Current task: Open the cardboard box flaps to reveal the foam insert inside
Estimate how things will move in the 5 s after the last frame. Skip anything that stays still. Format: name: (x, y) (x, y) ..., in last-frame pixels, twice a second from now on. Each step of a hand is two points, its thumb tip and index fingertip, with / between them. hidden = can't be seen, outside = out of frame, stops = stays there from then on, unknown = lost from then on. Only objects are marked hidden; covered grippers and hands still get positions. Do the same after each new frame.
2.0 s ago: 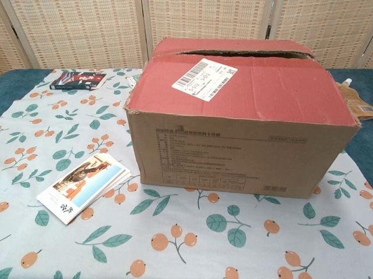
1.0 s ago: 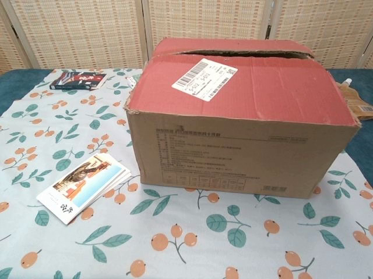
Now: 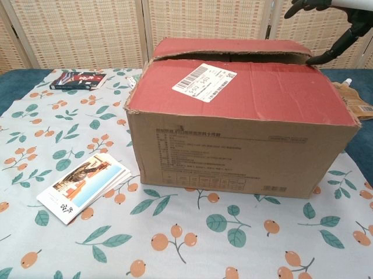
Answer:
right robot hand: (307, 62)/(285, 17) (295, 31)/(278, 3) (290, 3)/(277, 0) outside outside outside (336, 4)/(306, 3) (325, 21)/(294, 19) (323, 28)/(292, 27) (338, 8)/(308, 8) outside

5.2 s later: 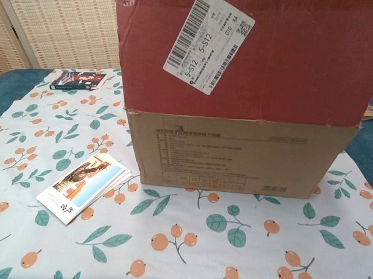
right robot hand: outside outside outside (287, 24)/(306, 10) (225, 45)/(247, 31) (209, 71)/(218, 64) (212, 78)/(223, 71) (222, 79)/(236, 69) (236, 63)/(251, 51) (264, 28)/(280, 20) (291, 4)/(306, 0)

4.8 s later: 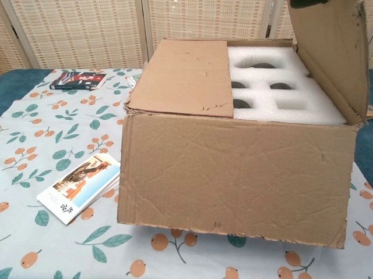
left robot hand: outside outside outside outside (108, 19)/(130, 57) (192, 27)/(200, 64) (230, 37)/(232, 70) (249, 45)/(244, 75) (241, 51)/(233, 79) (227, 49)/(224, 72) (223, 31)/(221, 55)

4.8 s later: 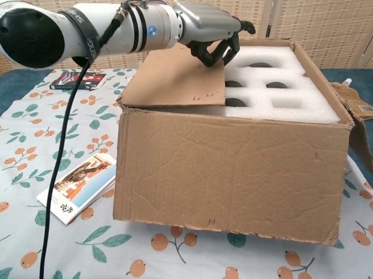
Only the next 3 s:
left robot hand: (226, 41)/(223, 65) (218, 17)/(219, 41) (199, 3)/(202, 17) outside outside outside outside

